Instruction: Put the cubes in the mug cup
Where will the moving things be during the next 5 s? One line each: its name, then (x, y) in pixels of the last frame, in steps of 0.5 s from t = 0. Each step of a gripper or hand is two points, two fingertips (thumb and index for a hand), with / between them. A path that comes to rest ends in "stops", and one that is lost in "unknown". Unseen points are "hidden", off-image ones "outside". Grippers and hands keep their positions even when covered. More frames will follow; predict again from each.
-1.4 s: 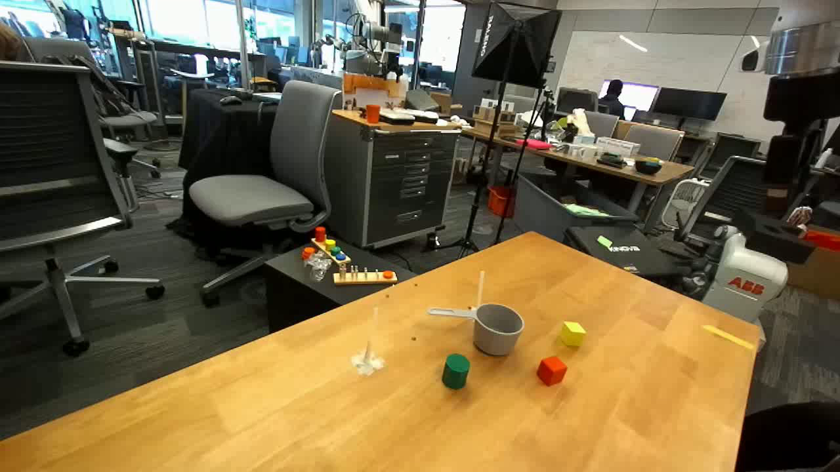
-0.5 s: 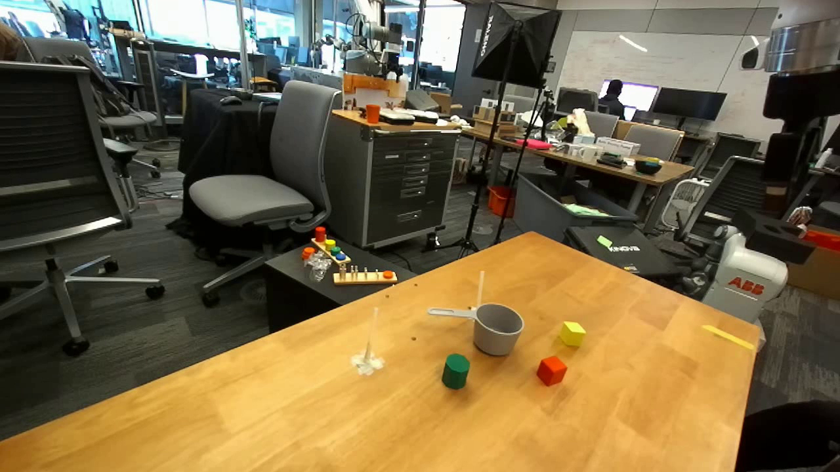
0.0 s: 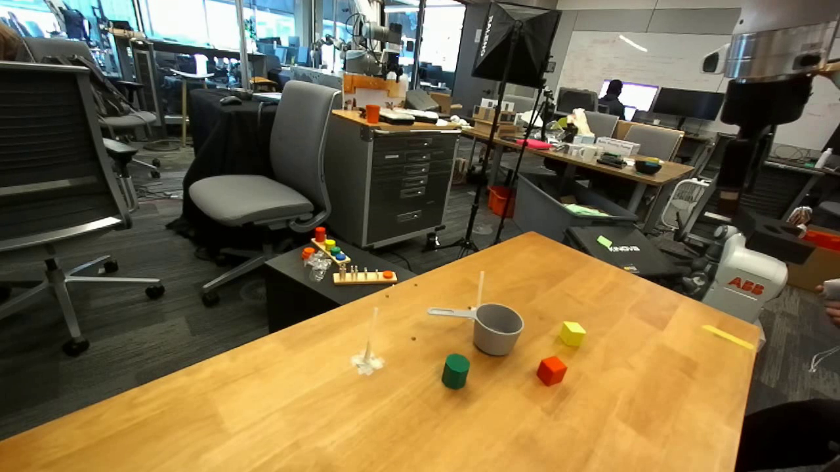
red cube: (551, 371) (551, 371) (551, 371) (551, 371) (552, 370) (552, 370) (553, 370) (555, 369) (560, 367) (553, 336) (535, 305)
human hand holding controller: (837, 288)/(826, 309) (833, 327)/(812, 339) (829, 366)/(799, 370) (821, 385)/(787, 385) (812, 390)/(776, 392) (802, 395)/(765, 398) (801, 397)/(764, 400) (803, 396)/(767, 400) (806, 378)/(774, 384) (806, 342)/(775, 351) (801, 331)/(770, 341)
gripper: (744, 192)/(728, 213) (636, 223)/(625, 250) (590, 288)/(579, 321) (576, 330)/(571, 374) (562, 321)/(557, 363) (553, 333)/(548, 374) (550, 344)/(545, 387) (551, 357)/(548, 380) (558, 357)/(555, 378) (552, 333)/(546, 351) (535, 275)/(526, 290)

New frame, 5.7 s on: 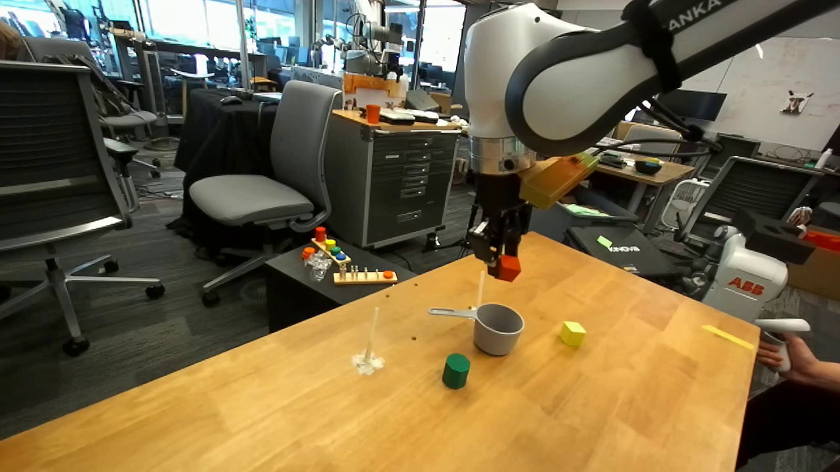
red cube: (507, 267) (511, 290) (514, 316) (497, 333) (497, 333) (497, 333) (497, 333) hidden hidden (497, 333) (497, 333)
human hand holding controller: (789, 336)/(761, 345) (785, 354)/(757, 364) (781, 364)/(754, 373) (788, 353)/(760, 362) (828, 357)/(798, 358) (826, 368)/(790, 368) (804, 388)/(766, 391) (839, 366)/(810, 368) outside (835, 358)/(804, 358) (833, 366)/(801, 368)
gripper: (511, 261)/(496, 274) (515, 282)/(501, 296) (521, 309)/(507, 323) (523, 299)/(496, 326) (521, 296)/(493, 326) (516, 311)/(490, 351) (514, 326)/(500, 373) (505, 338)/(494, 388) (501, 338)/(488, 388) (466, 324)/(447, 369) (451, 354)/(429, 400)

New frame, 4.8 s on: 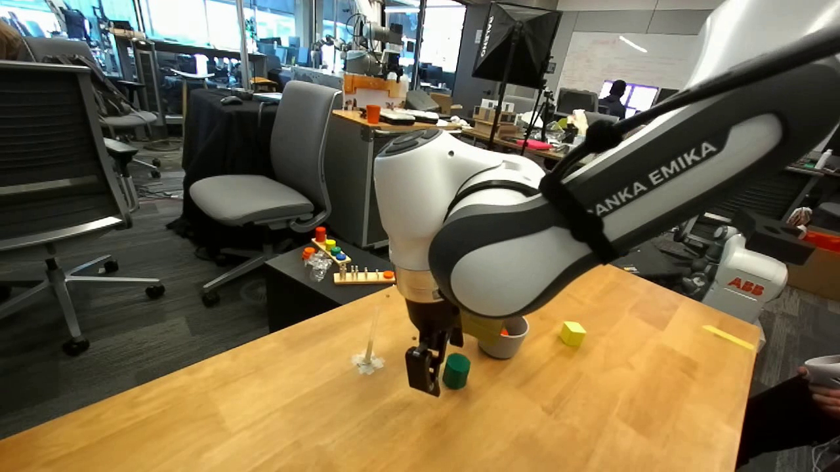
green cylinder: (455, 371) (451, 369) (457, 376) (458, 378) (458, 378) (458, 378) (464, 372) (467, 341) (472, 305) (487, 305) (498, 307)
human hand holding controller: (832, 370)/(801, 372) (833, 361)/(801, 363) (838, 355)/(807, 355) outside outside outside outside outside outside outside outside
gripper: (456, 344)/(435, 390) (445, 351)/(421, 396) (437, 345)/(412, 388) (438, 345)/(413, 388) (454, 348)/(431, 389) (462, 360)/(444, 396) (467, 366)/(458, 385) (467, 344)/(456, 361) (474, 282)/(462, 295) (489, 292)/(477, 305) (504, 302)/(492, 315)

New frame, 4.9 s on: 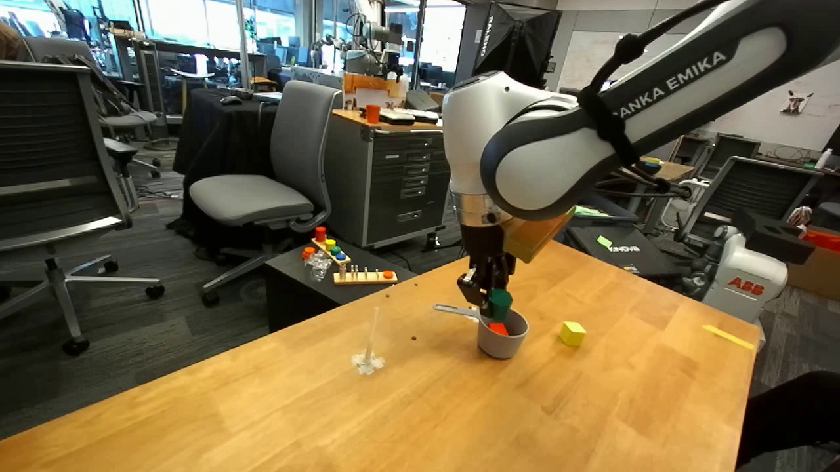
green cylinder: (497, 304) (498, 316) (498, 324) stops
gripper: (500, 300)/(488, 314) (512, 302)/(494, 324) (516, 288)/(489, 318) (550, 264)/(523, 290) (602, 280)/(577, 306) (624, 298)/(605, 326) (616, 286)/(616, 315) (592, 293)/(603, 323) (570, 302)/(588, 331) (567, 309)/(586, 337) (569, 316)/(587, 342)

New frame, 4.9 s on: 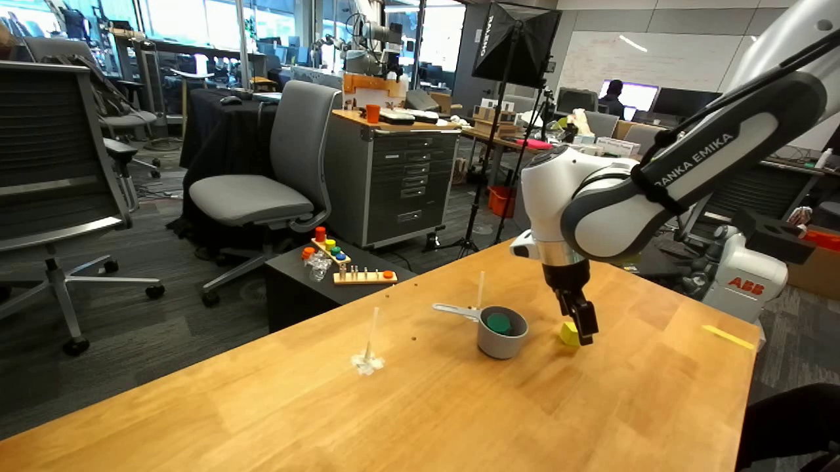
yellow cube: (572, 333) (568, 331) (564, 328) (563, 328) (563, 328) (564, 327) (566, 327) (567, 326) (560, 318) (551, 309) (509, 291)
gripper: (568, 314)/(587, 342) (580, 325)/(588, 338) (583, 328)/(584, 329) (571, 313)/(582, 331) (556, 300)/(561, 328) (563, 302)/(551, 327) (579, 311)/(553, 331) (575, 321)/(558, 332) (576, 323)/(566, 329) (553, 309)/(542, 315) (504, 288)/(493, 294)

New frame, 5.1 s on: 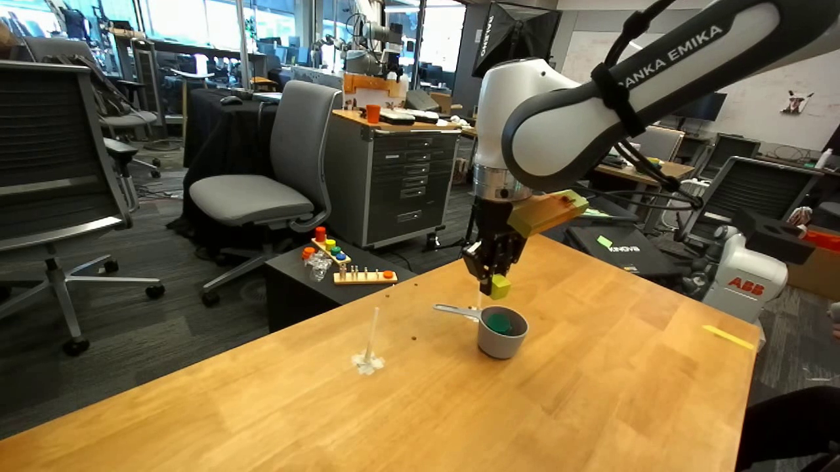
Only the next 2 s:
yellow cube: (497, 286) (500, 296) (502, 307) (500, 313) (500, 313)
gripper: (499, 286)/(487, 292) (499, 292)/(488, 298) (507, 304)/(491, 313) (516, 290)/(483, 308) (512, 257)/(478, 275)

